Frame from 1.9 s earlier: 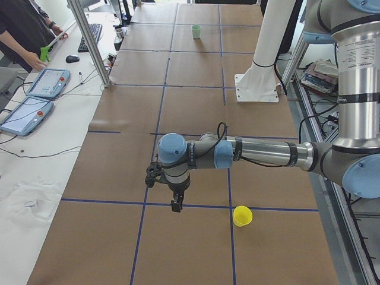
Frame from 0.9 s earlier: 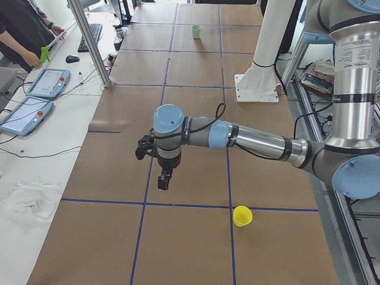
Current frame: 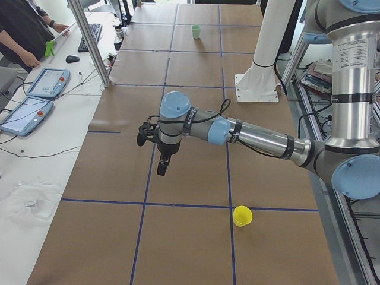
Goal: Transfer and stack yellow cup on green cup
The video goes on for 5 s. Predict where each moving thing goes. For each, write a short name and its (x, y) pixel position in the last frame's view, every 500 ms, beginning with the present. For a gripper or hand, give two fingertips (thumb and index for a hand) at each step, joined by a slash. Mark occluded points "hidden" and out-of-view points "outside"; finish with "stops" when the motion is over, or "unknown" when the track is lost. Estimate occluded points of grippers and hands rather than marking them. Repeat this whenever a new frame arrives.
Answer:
hand on the right: (64, 28)/(69, 29) (62, 32)/(67, 34) (61, 34)/(66, 36) (61, 34)/(66, 36) (60, 34)/(65, 36) (58, 34)/(62, 36) (56, 34)/(59, 35) (57, 35)/(60, 36) (60, 36)/(65, 38) stops
robot's left gripper: (162, 174)/(168, 156) (168, 174)/(167, 157) (182, 183)/(174, 168) (198, 198)/(184, 187) (212, 203)/(195, 196) (227, 193)/(207, 191) (240, 190)/(220, 191) (248, 195)/(229, 196) (249, 203)/(230, 204) (249, 211)/(230, 211) (250, 215)/(230, 216)

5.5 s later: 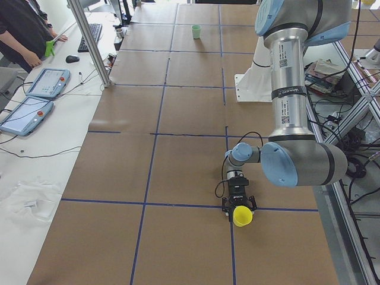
yellow cup: (242, 216) (238, 217) (234, 219) (225, 221) (197, 225) (161, 228) (128, 227) (119, 192) (111, 151) (104, 109) (111, 88)
robot's left gripper: (250, 221)/(231, 222) (249, 227)/(233, 227) (248, 229)/(233, 229) (233, 233)/(216, 231) (206, 240)/(190, 235) (169, 254)/(156, 245) (130, 245)/(123, 231) (118, 212)/(119, 195) (110, 167)/(115, 152) (99, 121)/(107, 109) (107, 97)/(114, 87)
robot's right gripper: (199, 5)/(198, 1) (199, 5)/(198, 1) (199, 5)/(198, 1) (199, 5)/(198, 1) (200, 5)/(198, 1) (200, 5)/(198, 1) (200, 5)/(198, 1) (200, 5)/(198, 1) (199, 5)/(198, 1) (197, 4)/outside (191, 3)/outside

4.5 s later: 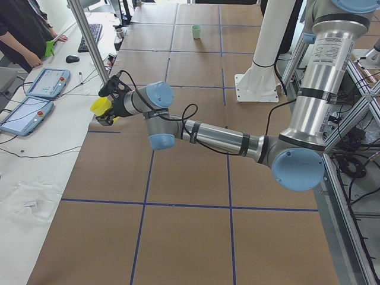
yellow cup: (104, 109) (111, 89) (126, 78) (141, 67) (151, 63) (156, 63) (159, 63) stops
robot's left gripper: (99, 122)/(107, 110) (107, 97)/(114, 88) (129, 83)/(133, 75) (142, 73)/(144, 66) (146, 71)/(147, 63) (154, 71)/(155, 64) stops
robot's right gripper: (197, 4)/outside (191, 3)/outside (186, 8)/(184, 5) (179, 18)/(178, 15) (171, 24)/(171, 19) (159, 31)/(160, 26) (148, 39)/(150, 32) (149, 45)/(150, 38) (155, 52)/(155, 45) (158, 57)/(158, 50) (159, 60)/(159, 53)

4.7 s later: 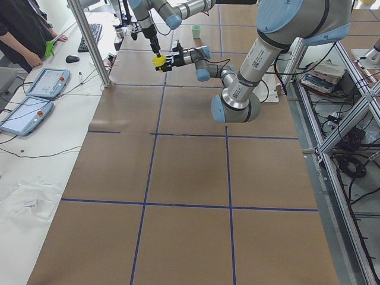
yellow cup: (159, 62) (159, 62) (159, 62) (159, 62) (159, 62) (157, 62) (153, 55) (144, 41) (140, 33) (150, 25) (167, 18)
robot's left gripper: (156, 70)/(157, 64) (156, 70)/(157, 64) (156, 70)/(157, 64) (156, 70)/(157, 64) (156, 69)/(158, 63) (156, 70)/(158, 63) (156, 73)/(158, 66) (156, 75)/(158, 69) (151, 69)/(155, 64) (138, 78)/(145, 71) (129, 96)/(136, 88)
robot's right gripper: (159, 58)/(159, 51) (159, 60)/(159, 54) (159, 60)/(159, 57) (159, 59)/(159, 58) (158, 59)/(158, 59) (157, 59)/(157, 59) (154, 53)/(154, 52) (144, 36)/(144, 36) (139, 27)/(139, 27) (146, 21)/(146, 21) (166, 14)/(166, 14)

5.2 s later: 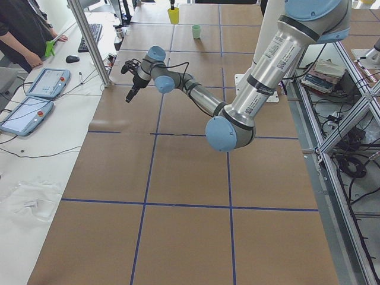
yellow cup: (173, 15) (185, 17) (197, 19) (197, 20) (196, 21) (196, 22) (196, 24) (196, 27) stops
hand on the left: (42, 62)/(42, 65) (42, 62)/(42, 65) (42, 62)/(42, 65) (41, 62)/(42, 65) (41, 62)/(42, 65) (41, 62)/(41, 65) (40, 62)/(40, 66) (39, 62)/(39, 66) (38, 63)/(38, 66) (36, 68)/(35, 71) (33, 72)/(32, 76)
hand on the right: (61, 37)/(68, 39) (61, 37)/(68, 39) (61, 37)/(68, 39) (61, 37)/(68, 39) (61, 37)/(68, 39) (61, 37)/(68, 39) (61, 38)/(67, 39) (61, 38)/(67, 39) (60, 38)/(67, 39) (56, 41)/(62, 42) (54, 43)/(60, 43)
robot's left gripper: (128, 102)/(135, 93) (133, 110)/(138, 99) (136, 112)/(140, 99) (137, 110)/(141, 97) (139, 111)/(143, 97) (139, 111)/(143, 98) (139, 110)/(143, 97) (140, 115)/(144, 102) (133, 129)/(143, 117) (133, 158)/(145, 144) (163, 200)/(169, 179)
robot's right gripper: (173, 13)/(173, 12) (188, 13)/(188, 13) (196, 17)/(196, 17) (197, 18)/(197, 18) (195, 19)/(194, 19) (195, 19)/(195, 19) (195, 20)/(194, 17) (195, 18)/(192, 14) (197, 13)/(194, 8) (202, 8)/(199, 4) (202, 7)/(200, 3)

